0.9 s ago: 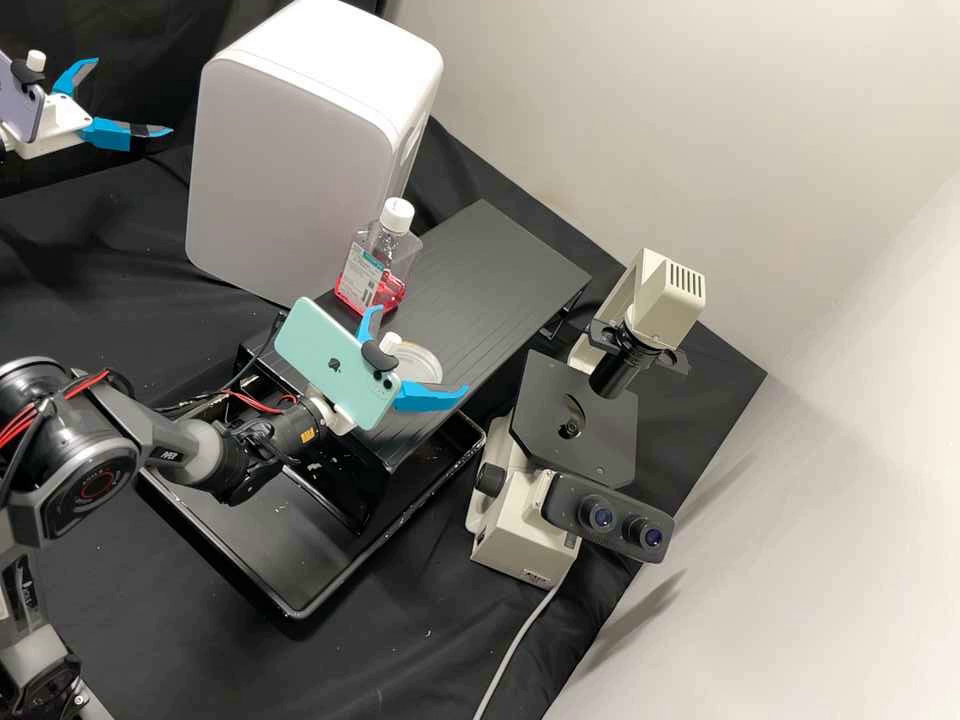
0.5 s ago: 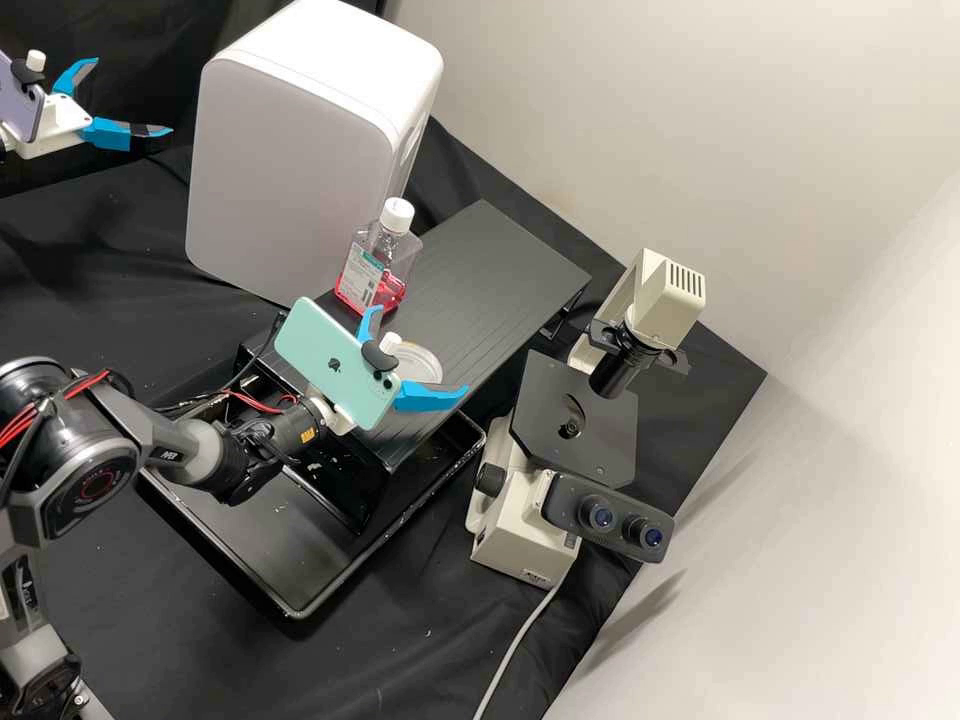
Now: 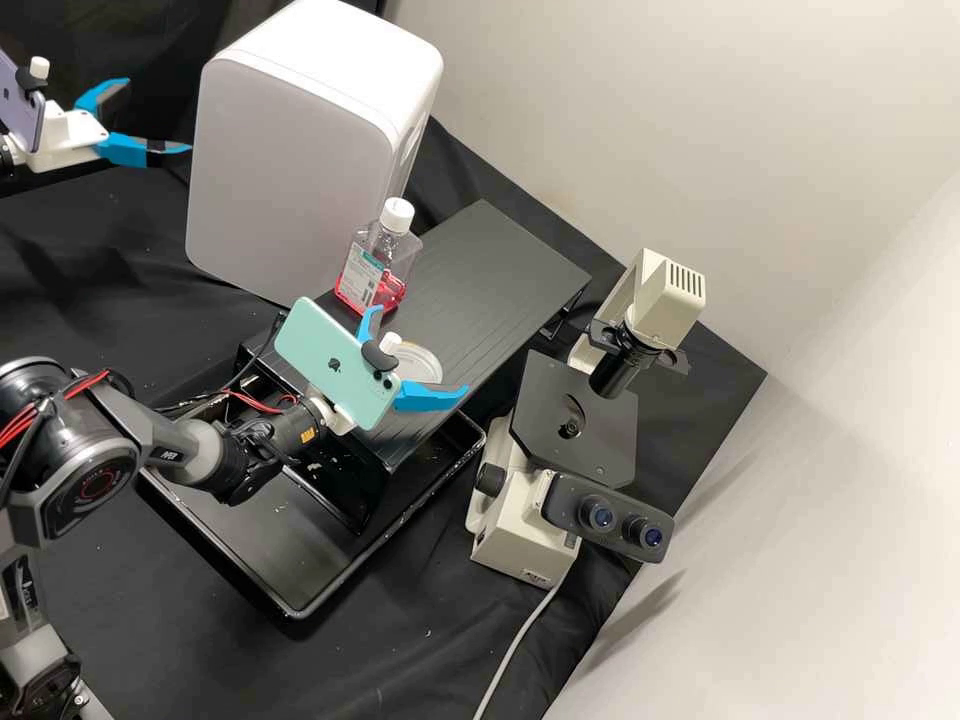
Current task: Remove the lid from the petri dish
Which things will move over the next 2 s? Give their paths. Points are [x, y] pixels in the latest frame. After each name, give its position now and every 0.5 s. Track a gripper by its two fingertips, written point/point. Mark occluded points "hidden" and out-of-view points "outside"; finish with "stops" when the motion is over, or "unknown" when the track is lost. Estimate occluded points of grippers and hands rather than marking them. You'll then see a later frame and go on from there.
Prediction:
robot's left gripper: [175, 155]/[121, 92] [155, 246]/[146, 184] [126, 314]/[142, 240] [120, 361]/[147, 276] [133, 368]/[151, 283]

